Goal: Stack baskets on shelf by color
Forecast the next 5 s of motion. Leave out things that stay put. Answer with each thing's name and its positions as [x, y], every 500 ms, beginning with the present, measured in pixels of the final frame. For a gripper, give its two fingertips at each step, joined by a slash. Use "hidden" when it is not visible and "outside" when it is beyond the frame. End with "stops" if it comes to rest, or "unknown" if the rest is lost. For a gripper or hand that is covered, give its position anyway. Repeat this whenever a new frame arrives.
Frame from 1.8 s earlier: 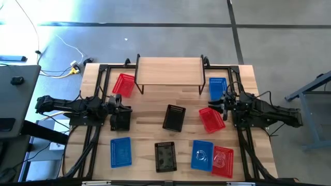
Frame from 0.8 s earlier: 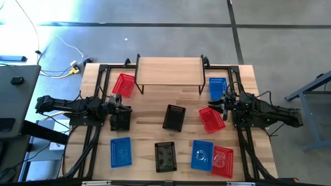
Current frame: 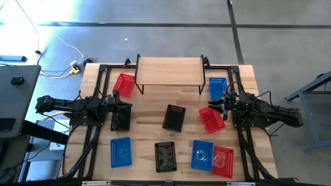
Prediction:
robot's right gripper: [208, 106]/[208, 103] [208, 105]/[208, 103] [208, 102]/[208, 99] [216, 83]/[217, 81] [228, 72]/[229, 72] [228, 64]/[230, 63] [227, 72]/[230, 71] [226, 90]/[228, 88] [220, 98]/[222, 95] [219, 100]/[220, 97] [219, 99]/[221, 94]

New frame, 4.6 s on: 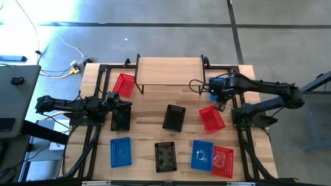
robot's right gripper: [219, 99]/[221, 96] [218, 99]/[221, 93] [218, 100]/[220, 94] [218, 101]/[219, 95] [216, 102]/[218, 97] [215, 103]/[217, 97] [219, 102]/[221, 96] [219, 99]/[221, 93] [222, 91]/[227, 88] [228, 83]/[234, 83] [226, 83]/[232, 83]

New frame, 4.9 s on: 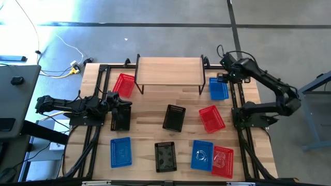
blue plastic basket: [219, 88] [219, 88] [219, 88] [219, 88] [219, 88] [219, 88] [219, 88] [220, 81] [222, 62] [213, 54] [199, 61]
robot's right gripper: [226, 82]/[232, 82] [224, 87]/[230, 86] [223, 86]/[229, 85] [222, 85]/[228, 85] [222, 87]/[228, 87] [224, 94]/[231, 93] [227, 98]/[228, 97] [227, 90]/[227, 90] [227, 76]/[227, 76] [217, 63]/[217, 63] [203, 74]/[203, 74]

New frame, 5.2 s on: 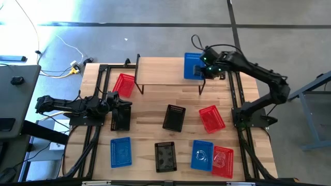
robot's left gripper: [133, 104]/[133, 104] [133, 104]/[133, 104] [133, 104]/[133, 104] [133, 104]/[133, 104] [133, 104]/[133, 104] [133, 104]/[133, 104] [132, 104]/[132, 104] [132, 103]/[132, 104] [128, 99]/[127, 102] [128, 108]/[127, 110] [128, 120]/[128, 123]
robot's right gripper: [201, 77]/[201, 77] [201, 81]/[201, 81] [202, 80]/[202, 80] [202, 78]/[202, 78] [200, 78]/[200, 78] [199, 79]/[200, 79] [199, 77]/[201, 78] [202, 69]/[204, 69] [197, 68]/[200, 67] [195, 70]/[197, 70] [193, 77]/[195, 76]

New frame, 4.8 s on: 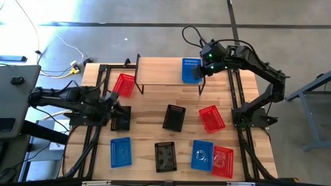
black plastic basket: [121, 118] [121, 118] [121, 118] [121, 118] [121, 118] [121, 118] [121, 118] [121, 118] [121, 118] [123, 119] [129, 113]
robot's left gripper: [129, 114]/[128, 117] [125, 129]/[124, 132] [123, 133]/[123, 135] [120, 132]/[120, 133] [119, 130]/[119, 130] [119, 126]/[119, 130] [120, 128]/[120, 132] [120, 128]/[121, 132] [120, 128]/[120, 132] [121, 131]/[121, 131] [127, 126]/[127, 126]

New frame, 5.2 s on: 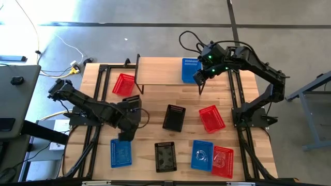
black plastic basket: [132, 108] [139, 82] [142, 62] [146, 67] [149, 70] stops
robot's left gripper: [131, 122]/[131, 122] [139, 96]/[139, 96] [142, 76]/[142, 76] [145, 80]/[145, 80] [146, 83]/[146, 83] [147, 81]/[147, 82] [149, 76]/[149, 80] [146, 73]/[146, 77] [145, 84]/[145, 88] [142, 92]/[141, 95] [143, 93]/[143, 97]
robot's right gripper: [195, 78]/[197, 76] [195, 77]/[197, 76] [195, 76]/[197, 75] [195, 76]/[197, 75] [195, 76]/[197, 75] [195, 78]/[198, 77] [199, 83]/[201, 82] [202, 95]/[204, 93] [203, 105]/[204, 102] [207, 122]/[209, 120] [216, 130]/[216, 127]

